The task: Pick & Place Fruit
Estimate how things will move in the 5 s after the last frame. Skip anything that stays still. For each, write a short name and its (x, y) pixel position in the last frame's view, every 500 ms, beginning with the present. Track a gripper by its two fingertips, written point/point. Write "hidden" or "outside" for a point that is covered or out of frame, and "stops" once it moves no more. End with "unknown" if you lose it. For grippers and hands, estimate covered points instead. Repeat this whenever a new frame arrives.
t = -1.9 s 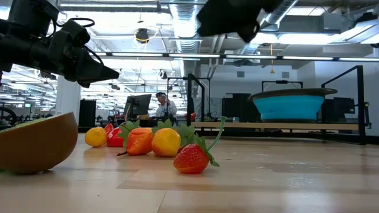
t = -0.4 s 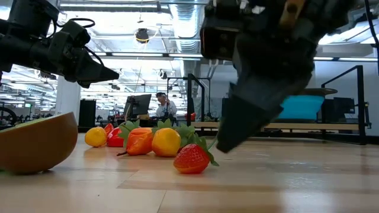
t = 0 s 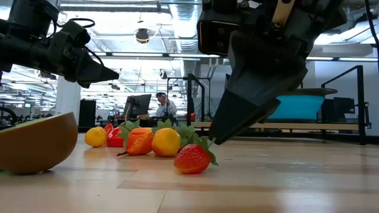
long-stemmed red strawberry: (194, 157) (194, 157) (182, 101) (230, 58) (261, 48) (271, 63) hidden hidden hidden hidden hidden
robot's right gripper: (215, 137)/(215, 142) (215, 139)/(215, 140) (201, 89)/(201, 89) (235, 40)/(235, 40) (269, 35)/(269, 35) (275, 59)/(275, 59) (282, 84)/(282, 84) (290, 94)/(290, 94) (290, 94)/(290, 93) (268, 75)/(268, 75) (232, 65)/(232, 66)

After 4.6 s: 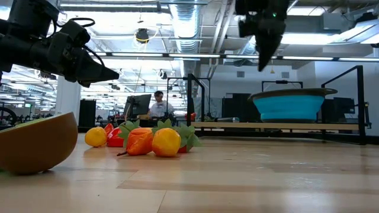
leafy red strawberry: (183, 140) (183, 140) (183, 140) (183, 140) (183, 140) (185, 140) (195, 140) stops
robot's right gripper: (260, 71)/(260, 72) (227, 65)/(227, 65) (207, 41)/(207, 42) (193, 11)/(194, 30) (163, 83)/(169, 96) (180, 135)/(183, 141) (190, 146)/(192, 149) stops

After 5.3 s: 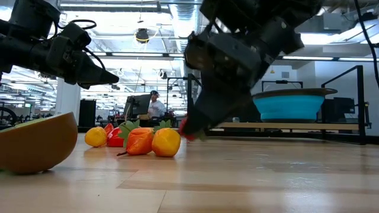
leafy red strawberry: (192, 128) (209, 73) (252, 62) (268, 76) hidden hidden hidden hidden hidden hidden hidden
robot's left gripper: (118, 80)/(118, 80) (118, 80)/(118, 80) (118, 80)/(118, 80) (118, 80)/(118, 80) (118, 80)/(118, 80) (118, 80)/(118, 80) (118, 79)/(118, 79) (110, 74)/(110, 74) (116, 74)/(116, 74) (109, 93)/(109, 93) (93, 119)/(93, 119)
robot's right gripper: (184, 133)/(187, 137) (205, 75)/(207, 81) (249, 65)/(251, 68) (267, 83)/(269, 82) (273, 88)/(276, 87) (234, 72)/(235, 73) (197, 58)/(197, 58) (191, 39)/(191, 39) (191, 45)/(191, 45) (192, 48)/(192, 48) (192, 48)/(192, 48)

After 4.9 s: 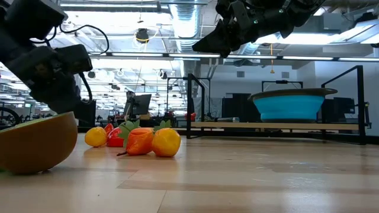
small red-orange fruit: (108, 131) (108, 131) (108, 131) (107, 131) (107, 131) (107, 131) (125, 84) (131, 54) (138, 35) (153, 26) (160, 23)
robot's left gripper: (91, 120)/(91, 120) (98, 121)/(97, 118) (99, 126)/(91, 128) (111, 141)/(106, 144) (113, 141)/(110, 143) (114, 140)/(112, 141) (133, 87)/(134, 83) (136, 45)/(137, 37) (142, 38)/(142, 29) (161, 24)/(161, 15) (165, 25)/(165, 16)
robot's right gripper: (192, 48)/(192, 48) (192, 48)/(192, 48) (192, 48)/(192, 48) (192, 48)/(192, 48) (192, 48)/(192, 48) (192, 48)/(192, 48) (191, 46)/(191, 46) (186, 28)/(186, 28) (184, 7)/(184, 6) (185, 9)/(183, 10) (180, 12)/(180, 10)

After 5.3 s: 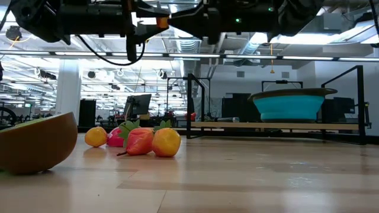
small red-orange fruit: (163, 22) (163, 22) (163, 22) (166, 22) (169, 22) (172, 22) (220, 51) (271, 83) hidden hidden hidden
robot's left gripper: (169, 25)/(169, 15) (169, 25)/(169, 15) (169, 24)/(169, 14) (169, 25)/(169, 14) (168, 28)/(169, 13) (153, 5)/outside (137, 9)/outside (136, 10)/outside (136, 10)/outside (138, 16)/(135, 4) (142, 75)/(140, 68)
robot's right gripper: (168, 20)/(171, 16) (147, 21)/(155, 16) (149, 18)/(154, 16) (150, 18)/(153, 17) (150, 19)/(153, 17) (160, 23)/(163, 22) (215, 51)/(217, 51) (266, 88)/(270, 87) (268, 93)/(276, 89) (236, 72)/(235, 72) (225, 60)/(225, 60)

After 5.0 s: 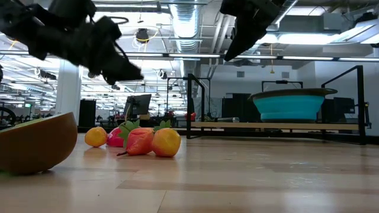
robot's left gripper: (142, 79)/(139, 73) (139, 113)/(134, 111) (139, 112)/(134, 110) (143, 96)/(139, 92) (144, 93)/(139, 88) stops
robot's right gripper: (225, 60)/(225, 60) (227, 62)/(227, 62) (223, 58)/(223, 58) (197, 22)/(197, 22) (188, 34)/(188, 34) (187, 39)/(187, 39) (183, 32)/(183, 32) (188, 29)/(188, 29) (181, 19)/(181, 20) (173, 6)/(173, 7) (183, 29)/(183, 29)

